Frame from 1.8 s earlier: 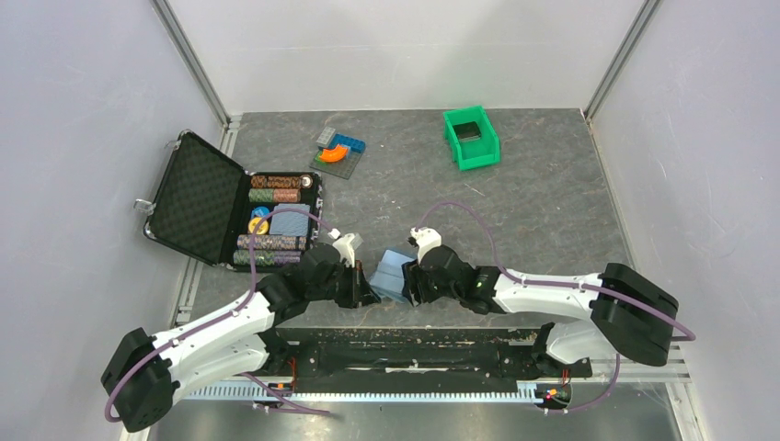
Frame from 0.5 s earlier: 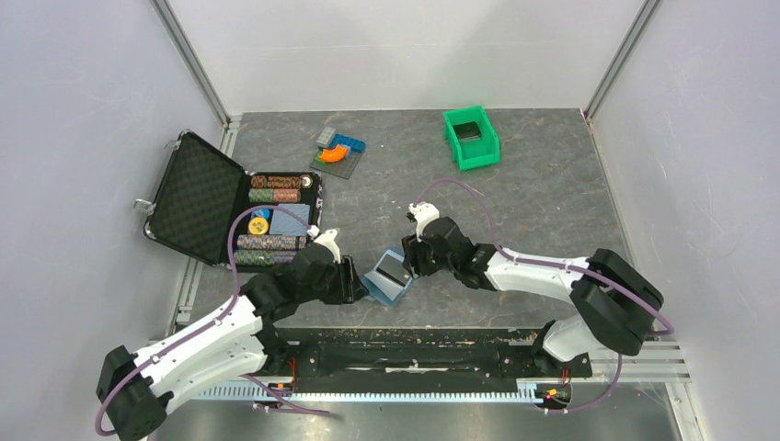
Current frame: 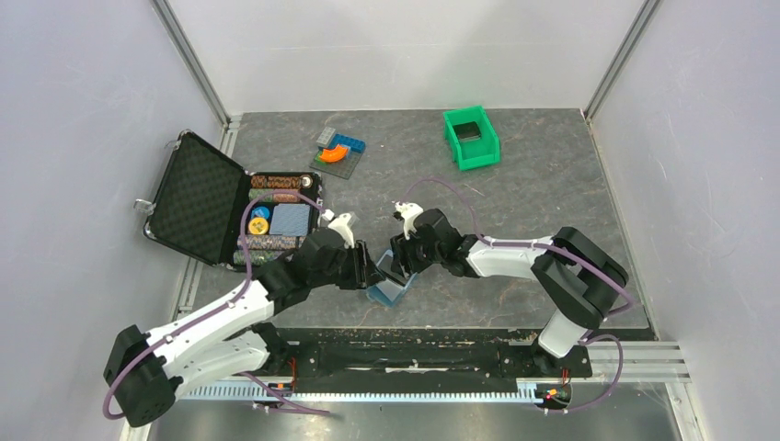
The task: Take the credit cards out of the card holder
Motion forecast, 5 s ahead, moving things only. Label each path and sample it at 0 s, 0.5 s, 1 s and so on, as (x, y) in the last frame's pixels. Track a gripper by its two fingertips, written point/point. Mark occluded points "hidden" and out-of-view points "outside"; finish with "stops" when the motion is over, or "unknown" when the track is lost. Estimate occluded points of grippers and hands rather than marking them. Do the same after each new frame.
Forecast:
blue card holder: (391, 278) (398, 277) (404, 277) (404, 277) (402, 278) (402, 278) (405, 279) stops
black credit card: (394, 272) (406, 274) (411, 277) (411, 278) (411, 279) (413, 279) (415, 280) (415, 279) (408, 276) (400, 275) (397, 276)
robot's left gripper: (373, 276)/(384, 276) (386, 286)/(392, 286) (382, 284)/(392, 284) (398, 270)/(407, 270) (400, 272)/(407, 272) (399, 276)/(406, 276) (404, 277)/(411, 278) (408, 278)/(408, 278) (400, 275)/(400, 275) (392, 272)/(392, 272) (387, 276)/(387, 276)
robot's right gripper: (393, 267)/(406, 259) (413, 281)/(422, 277) (420, 281)/(428, 278) (423, 273)/(430, 271) (423, 271)/(426, 270) (427, 272)/(428, 272) (427, 272)/(428, 272) (429, 272)/(430, 271) (430, 271)/(431, 271) (431, 273)/(434, 272) (426, 259)/(436, 253)

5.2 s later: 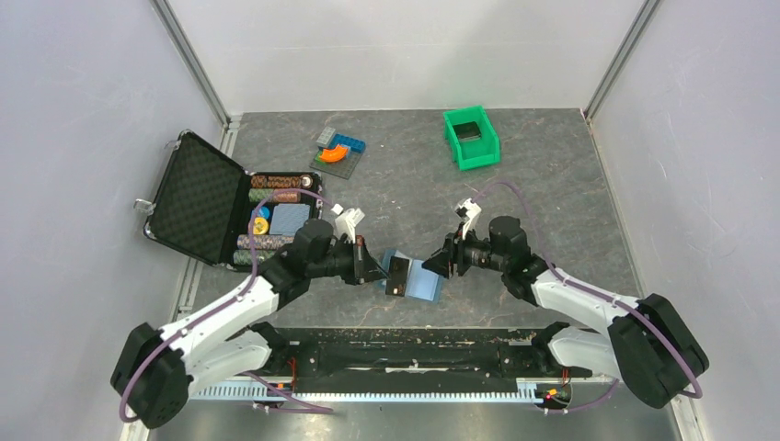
black credit card: (397, 277) (398, 280) (399, 284) (400, 284) (421, 238) (474, 155) (481, 128) (472, 126) (464, 124) (465, 125) (468, 130)
robot's left gripper: (389, 275)/(389, 275) (390, 279)/(390, 279) (391, 281)/(391, 281) (391, 281)/(391, 281) (359, 253)/(383, 263) (342, 251)/(368, 263) (347, 263)/(372, 275) stops
robot's right gripper: (423, 264)/(431, 256) (415, 273)/(415, 263) (415, 273)/(414, 267) (415, 271)/(415, 271) (428, 243)/(428, 243) (491, 151)/(491, 151) (497, 118)/(497, 118) (487, 124)/(487, 124) (474, 121)/(475, 121) (473, 114)/(476, 116) (476, 115)/(490, 120)

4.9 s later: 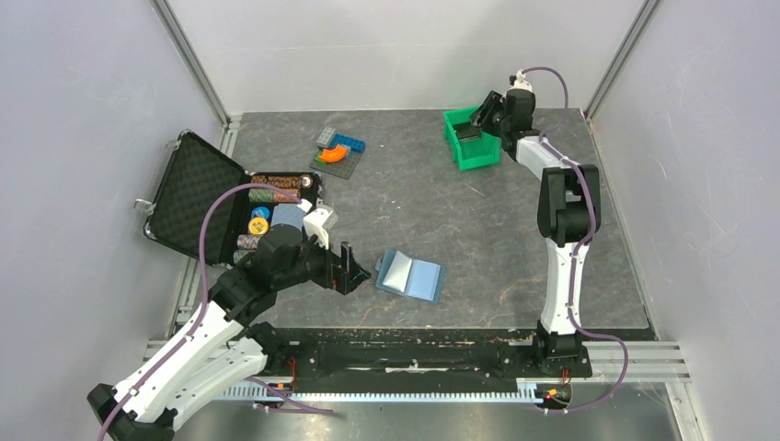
blue card holder: (411, 277) (411, 277) (410, 276) (409, 276) (407, 275) (400, 276) (390, 279) (387, 280) (391, 278) stops
robot's left gripper: (343, 261)/(369, 273) (338, 262)/(365, 273) (340, 264)/(367, 275) (361, 272)/(381, 276) (379, 276)/(391, 277) (394, 279)/(394, 279) (394, 284)/(394, 284) (394, 280)/(395, 280) (365, 277)/(383, 276) (364, 287)/(372, 287) (369, 286)/(375, 286)
robot's right gripper: (474, 116)/(486, 120) (473, 132)/(490, 135) (446, 257)/(461, 257) (430, 280)/(441, 281) (427, 280)/(436, 281) (415, 280)/(424, 281) (407, 273)/(407, 273) (405, 273)/(406, 273) (410, 267)/(426, 264) (403, 268)/(417, 264) (396, 276)/(407, 272)

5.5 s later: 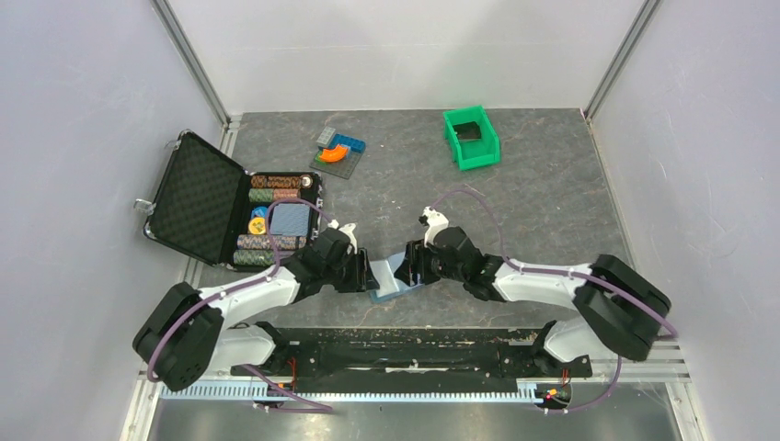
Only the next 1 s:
robot's left gripper: (366, 286)/(378, 286) (356, 276)/(377, 275) (347, 223)/(375, 227)
robot's right gripper: (396, 273)/(412, 268) (418, 262)/(436, 256) (458, 229)/(494, 222)

